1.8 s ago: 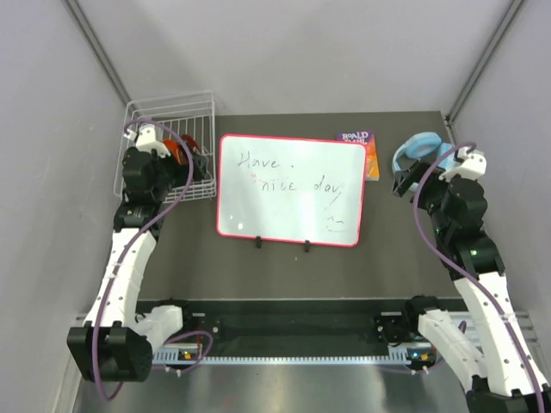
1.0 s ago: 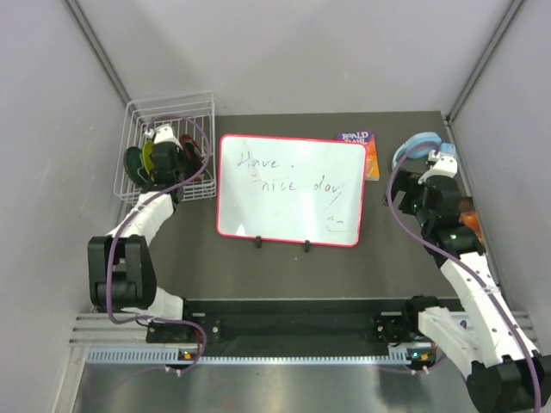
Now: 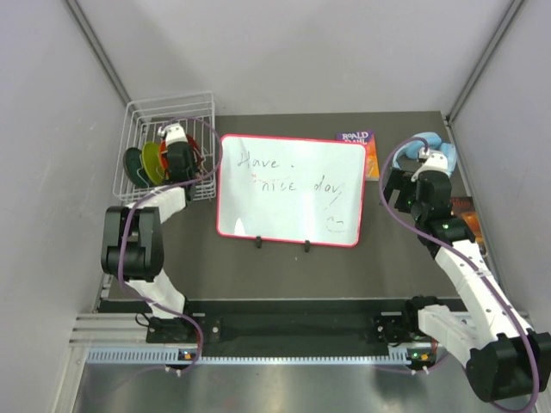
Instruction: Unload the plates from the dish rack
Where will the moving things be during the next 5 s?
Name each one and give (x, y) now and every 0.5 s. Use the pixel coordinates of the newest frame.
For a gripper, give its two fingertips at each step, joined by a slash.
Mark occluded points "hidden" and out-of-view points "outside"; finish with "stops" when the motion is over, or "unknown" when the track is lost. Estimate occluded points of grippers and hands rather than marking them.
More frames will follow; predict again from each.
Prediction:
red floral plate: (193, 157) hidden hidden (250, 176) (293, 230) (310, 235) (320, 237) (337, 224) (378, 214) (409, 219) (404, 223)
robot's left gripper: (183, 161)/(185, 160) (183, 153)/(185, 153) (176, 137)/(179, 136) (239, 187)/(241, 187) (277, 228)/(279, 228) (300, 237)/(302, 237) (302, 229)/(303, 230) (287, 218)/(310, 226) (230, 191)/(262, 193) (220, 188)/(252, 189) (207, 186)/(236, 183)
robot's right gripper: (383, 189)/(414, 194) (385, 189)/(417, 194) (381, 189)/(411, 193) (362, 208)/(384, 206) (348, 220)/(365, 219) (328, 232)/(341, 229) (333, 237)/(333, 237) (344, 238)/(345, 238) (405, 217)/(406, 217) (416, 226)/(416, 226) (419, 225)/(419, 225)

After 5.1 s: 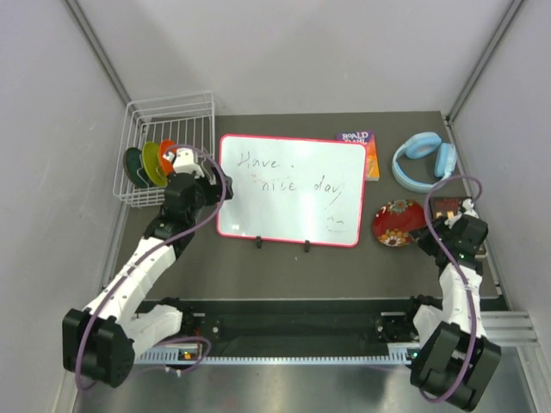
orange plate: (173, 162) (173, 162) (173, 162) (173, 162) (173, 162) (173, 162) hidden (168, 148) (208, 149) (273, 182) (316, 210)
robot's left gripper: (202, 184)/(230, 179) (195, 176)/(222, 170) (180, 177)/(206, 167) (160, 160)/(186, 148) (156, 165)/(178, 154) (159, 160)/(167, 156) (161, 159)/(161, 159) (158, 153)/(158, 153) (177, 144)/(177, 144) (260, 184)/(260, 184) (300, 207)/(300, 207)
robot's right gripper: (412, 232)/(412, 232) (406, 233)/(408, 234) (406, 234)/(416, 245) (416, 216)/(433, 228) (414, 215)/(431, 228) (412, 216)/(429, 229) (412, 216)/(429, 228) (409, 216)/(426, 227) (404, 206)/(424, 214) (384, 206)/(397, 208) (346, 215)/(358, 216)

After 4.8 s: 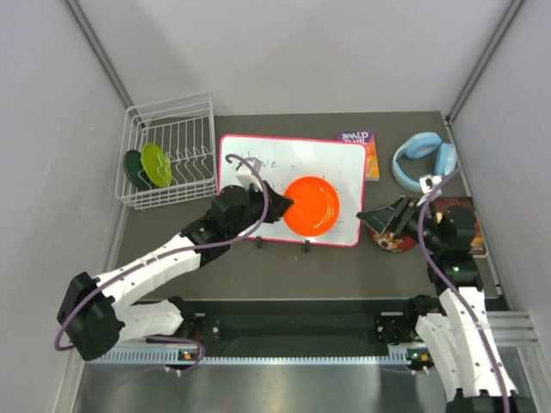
orange plate: (311, 206) (326, 219) (352, 209) (391, 210) (404, 219) (397, 224) stops
robot's left gripper: (291, 201)/(292, 201) (308, 212)/(308, 212) (306, 212)/(318, 214) (251, 184)/(283, 189) (228, 186)/(261, 188) (196, 179)/(226, 173) (179, 177)/(206, 166) (143, 175)/(167, 159) (144, 163)/(164, 150) (140, 160)/(161, 147) (133, 162)/(153, 148)
robot's right gripper: (358, 213)/(369, 213) (344, 215)/(351, 216) (346, 217)/(346, 217) (419, 208)/(419, 209) (421, 231)/(421, 231) (408, 223)/(416, 229) (406, 226)/(425, 240) (412, 208)/(435, 223) (407, 207)/(431, 221) (404, 210)/(427, 224) (402, 210)/(425, 224)

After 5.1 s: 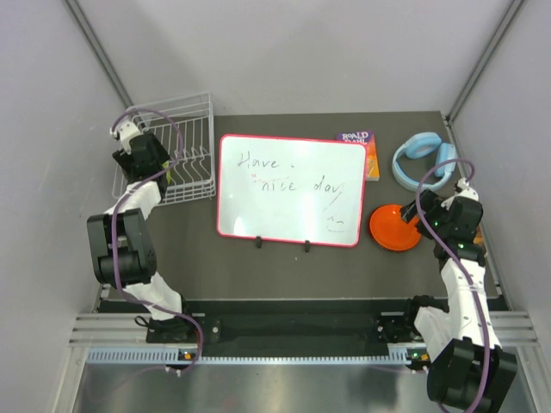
lime green plate: (157, 163) hidden hidden hidden (196, 145) (232, 161) (294, 200) (316, 207) (322, 204) (391, 187) (402, 206)
robot's left gripper: (134, 164)/(154, 151) (139, 172)/(156, 161) (150, 169)/(151, 169) (152, 166)/(154, 165) (154, 156)/(156, 155) (223, 168)/(224, 168) (285, 204)/(286, 204) (303, 207)/(305, 208) (305, 203)/(307, 203) (260, 187)/(290, 192) (211, 177)/(243, 175)
robot's right gripper: (402, 209)/(425, 223) (401, 210)/(423, 223) (401, 208)/(423, 222) (399, 211)/(422, 225) (400, 207)/(425, 218) (381, 205)/(398, 210) (345, 211)/(360, 211) (327, 211)/(342, 213) (337, 208)/(337, 208) (412, 199)/(412, 199) (429, 230)/(429, 230)

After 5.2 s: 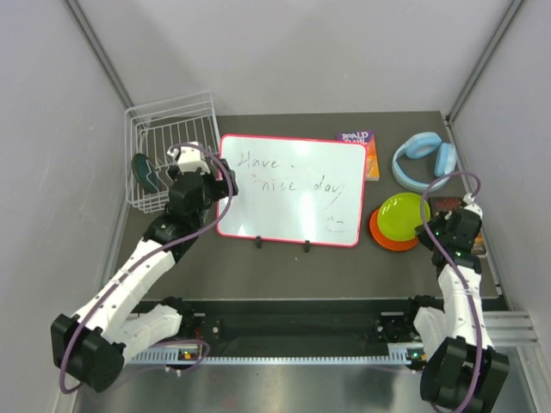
lime green plate: (404, 217) (397, 221) (394, 225) stops
dark teal plate: (145, 173) hidden hidden hidden hidden hidden hidden hidden hidden (184, 152) (269, 191)
robot's left gripper: (202, 177)/(232, 172) (187, 181)/(215, 171) (139, 173)/(163, 155) (135, 175)/(155, 159) (132, 178)/(149, 163) (133, 176)/(139, 171) (137, 173)/(139, 172) (144, 170)/(147, 169) (129, 155)/(131, 154) (162, 144)/(165, 143) (258, 192)/(260, 192)
robot's right gripper: (419, 228)/(419, 228) (406, 225)/(417, 233) (411, 214)/(435, 231) (407, 206)/(430, 222) (403, 207)/(425, 223) (401, 208)/(423, 223) (401, 209)/(422, 224) (401, 208)/(423, 223) (399, 211)/(422, 225) (395, 206)/(417, 215) (374, 211)/(391, 214)

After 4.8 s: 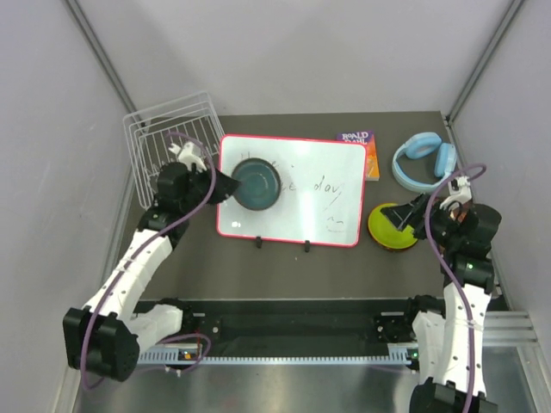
dark teal plate: (256, 183) (298, 207) (316, 220) (337, 213) (393, 205) (408, 212) (402, 219) (396, 226) stops
robot's left gripper: (238, 182)/(240, 182) (281, 203)/(282, 203) (300, 213)/(301, 214) (300, 208)/(310, 209) (247, 191)/(276, 194) (218, 192)/(249, 191) (219, 198)/(250, 197) (222, 199)/(253, 199) (225, 199)/(256, 199) (212, 198)/(243, 197) (182, 194)/(211, 184)
robot's right gripper: (382, 208)/(401, 213) (347, 221)/(362, 221) (326, 215)/(336, 216) (337, 215)/(338, 215) (424, 207)/(425, 208) (419, 214)/(420, 215) (412, 224)/(413, 225) (403, 223)/(417, 236) (427, 199)/(449, 214) (391, 200)/(418, 207) (377, 208)/(406, 214)

